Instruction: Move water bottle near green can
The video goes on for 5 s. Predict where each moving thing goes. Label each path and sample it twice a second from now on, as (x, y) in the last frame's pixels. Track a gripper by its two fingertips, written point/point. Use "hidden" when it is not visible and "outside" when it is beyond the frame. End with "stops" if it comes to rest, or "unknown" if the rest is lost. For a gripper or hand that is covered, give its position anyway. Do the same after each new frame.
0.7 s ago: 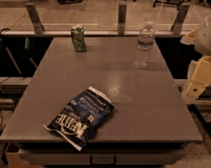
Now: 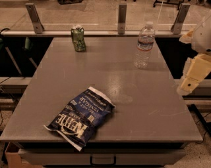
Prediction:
clear plastic water bottle: (144, 46) (144, 46) (144, 46) (144, 46) (144, 46) (144, 45) (143, 43) (139, 40) (125, 35) (110, 30) (99, 29)
robot gripper: (180, 93)/(180, 39) (167, 83)/(173, 36) (154, 73)/(165, 33) (142, 63)/(158, 30) (134, 55)/(150, 29) (134, 50)/(146, 30) (134, 44)/(142, 32) (130, 39)/(136, 31) (117, 33)/(123, 27) (102, 29)/(108, 23) (91, 27)/(98, 21)

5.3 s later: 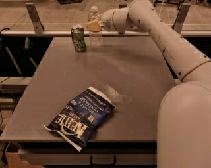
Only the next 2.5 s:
clear plastic water bottle: (95, 28) (94, 30) (93, 31) (93, 31) stops
robot gripper: (86, 26)/(94, 20) (85, 27)/(93, 22) (84, 29)/(92, 24) (84, 32)/(94, 22) (83, 35)/(95, 21) (83, 37)/(96, 20)

